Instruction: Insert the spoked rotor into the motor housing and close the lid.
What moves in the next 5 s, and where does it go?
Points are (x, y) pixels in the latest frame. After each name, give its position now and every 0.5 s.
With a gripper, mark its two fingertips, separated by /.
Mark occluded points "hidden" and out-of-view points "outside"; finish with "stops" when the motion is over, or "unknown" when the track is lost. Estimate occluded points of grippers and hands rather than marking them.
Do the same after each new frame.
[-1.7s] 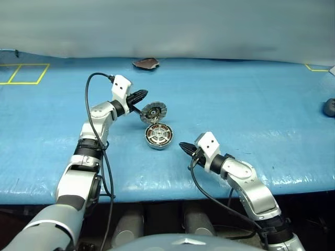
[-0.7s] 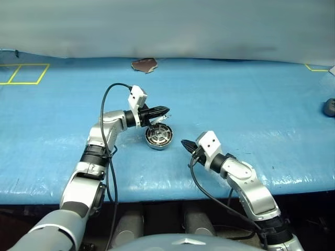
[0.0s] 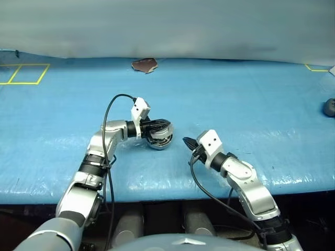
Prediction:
left gripper: (171, 123)/(169, 121) (170, 129)/(169, 127) (170, 135)/(168, 133) (157, 131)/(155, 130) (147, 134)/(145, 133) (147, 142)/(145, 140) (146, 144)/(144, 143) (145, 141)/(143, 140) (144, 137)/(142, 136) (142, 138)/(140, 137) (141, 141)/(139, 140)
right gripper: (183, 139)/(184, 138) (183, 138)/(185, 137) (183, 137)/(185, 136) (179, 133)/(181, 132) (173, 128)/(175, 127) (159, 133)/(172, 121) (153, 137)/(167, 122) (152, 138)/(164, 124) (151, 138)/(161, 125) stops

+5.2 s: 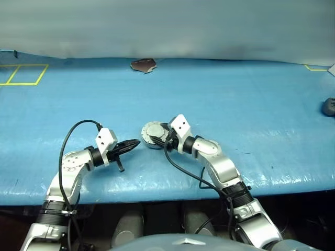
left gripper: (141, 141)/(139, 140) (140, 142)/(138, 140) (140, 141)/(138, 140) (141, 137)/(139, 136) (142, 133)/(140, 132) (143, 130)/(141, 129) (146, 131)/(144, 129) (146, 132)/(144, 131) stops
right gripper: (150, 136)/(160, 124) (148, 136)/(159, 124) (146, 136)/(158, 124) (146, 136)/(158, 125) (146, 136)/(158, 125) (147, 136)/(158, 125) (147, 137)/(159, 125) (148, 137)/(160, 126) (150, 137)/(162, 126) (149, 131)/(165, 121) (167, 132)/(173, 131)

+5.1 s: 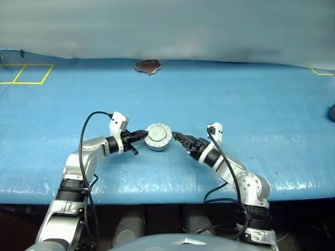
round metal motor housing: (158, 137) (158, 137) (157, 137) (157, 136) (157, 135) (167, 112) (168, 98) (151, 105) (152, 107) (139, 112) (100, 117)
grey hinged motor lid: (158, 135) (158, 135) (157, 135) (157, 134) (157, 134) (167, 110) (168, 96) (151, 102) (152, 106) (139, 111) (99, 116)
left gripper: (149, 132)/(147, 132) (149, 132)/(147, 132) (148, 132)/(146, 132) (148, 132)/(146, 131) (148, 131)/(146, 131) (152, 122)/(150, 123) (155, 111)/(154, 114) (159, 95)/(158, 104) (158, 97)/(157, 106) (144, 104)/(144, 111) (104, 109)/(106, 115)
right gripper: (172, 132)/(174, 133) (170, 134)/(172, 135) (164, 133)/(167, 136) (165, 134)/(168, 136) (166, 134)/(169, 137) (178, 112)/(179, 116) (181, 98)/(181, 104) (165, 103)/(166, 108) (166, 106)/(167, 110) (173, 104)/(174, 108) (157, 140)/(167, 131)

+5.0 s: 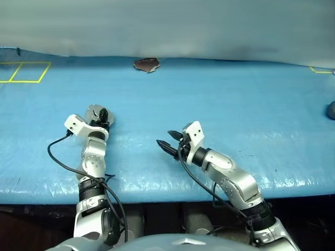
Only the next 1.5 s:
round metal motor housing: (100, 117) (95, 119) (90, 121) (86, 123)
grey hinged motor lid: (99, 116) (95, 117) (90, 119) (86, 121)
left gripper: (104, 109)/(106, 115) (127, 124)/(126, 120) (150, 140)/(145, 126) (169, 153)/(161, 130)
right gripper: (157, 140)/(167, 131) (167, 142)/(178, 132) (178, 143)/(188, 132) (186, 146)/(195, 134)

